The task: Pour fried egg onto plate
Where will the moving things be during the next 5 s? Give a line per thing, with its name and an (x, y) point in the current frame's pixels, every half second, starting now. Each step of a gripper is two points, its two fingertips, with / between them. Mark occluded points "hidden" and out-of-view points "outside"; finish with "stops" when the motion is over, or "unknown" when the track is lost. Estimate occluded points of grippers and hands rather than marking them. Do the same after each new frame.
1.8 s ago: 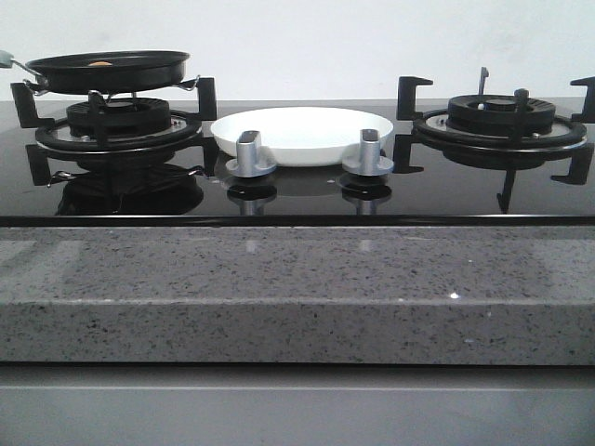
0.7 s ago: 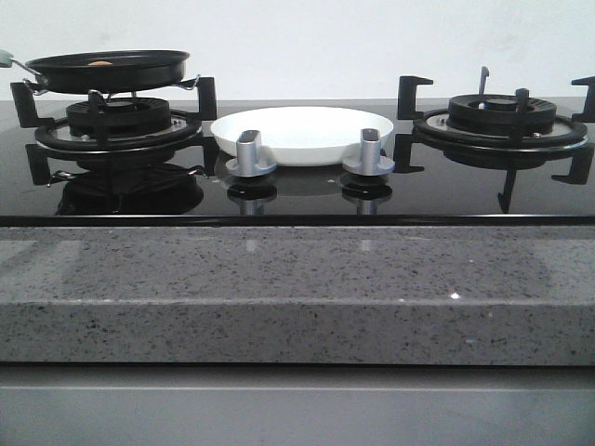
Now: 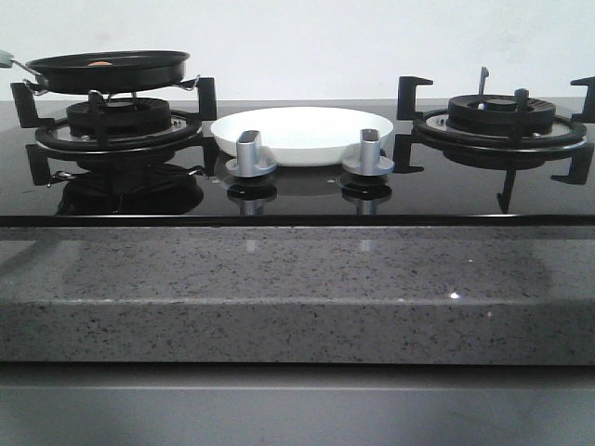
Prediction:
white plate: (302, 136) (302, 136) (302, 136) (302, 136) (302, 136) (302, 136) (302, 136) (302, 136) (302, 136) (300, 135) (293, 89)
robot's right gripper: outside outside outside outside outside outside (413, 30)/(458, 36) (387, 91)/(413, 94) (385, 111)/(409, 116) (368, 124)/(389, 131) (374, 106)/(376, 106)

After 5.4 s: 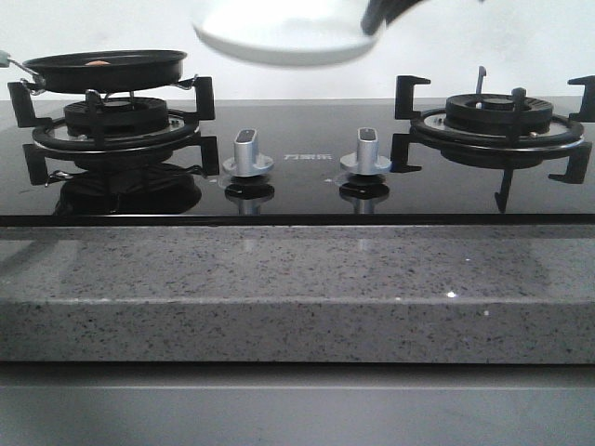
white plate: (287, 28) (280, 20) (292, 99) (296, 117) stops
robot's right gripper: (370, 23)/(373, 24) outside (406, 83)/(409, 84) stops

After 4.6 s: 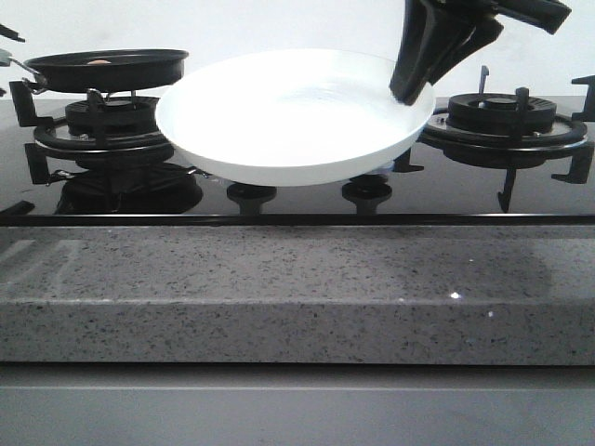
black frying pan: (107, 72) (111, 67) (114, 51) (113, 0) hidden hidden (239, 0) (193, 0) (130, 4) (97, 26) (100, 55)
fried egg: (100, 68) (106, 64) (110, 61) hidden hidden hidden (247, 14) (283, 88) (304, 135) stops

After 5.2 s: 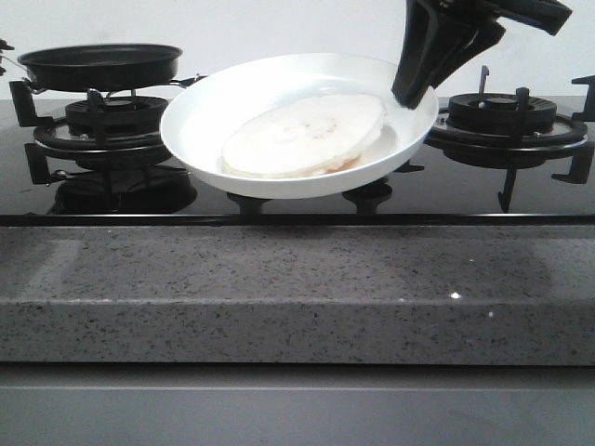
white plate: (299, 126) (299, 126) (299, 126) (299, 126) (299, 126) (300, 114) (303, 85) (312, 48) (306, 119) (305, 137) (305, 137)
fried egg: (304, 137) (304, 137) (304, 137) (304, 137) (304, 137) (304, 124) (306, 94) (310, 53) (302, 122) (306, 136) (306, 136)
robot's right gripper: (407, 90)/(410, 90) (407, 90)/(410, 90) (407, 90)/(410, 90) (407, 90)/(410, 90) (407, 90)/(410, 90) (407, 90)/(410, 90) (414, 41)/(417, 42) (398, 56)/(401, 57) (386, 117)/(390, 119) (375, 76)/(399, 87) outside

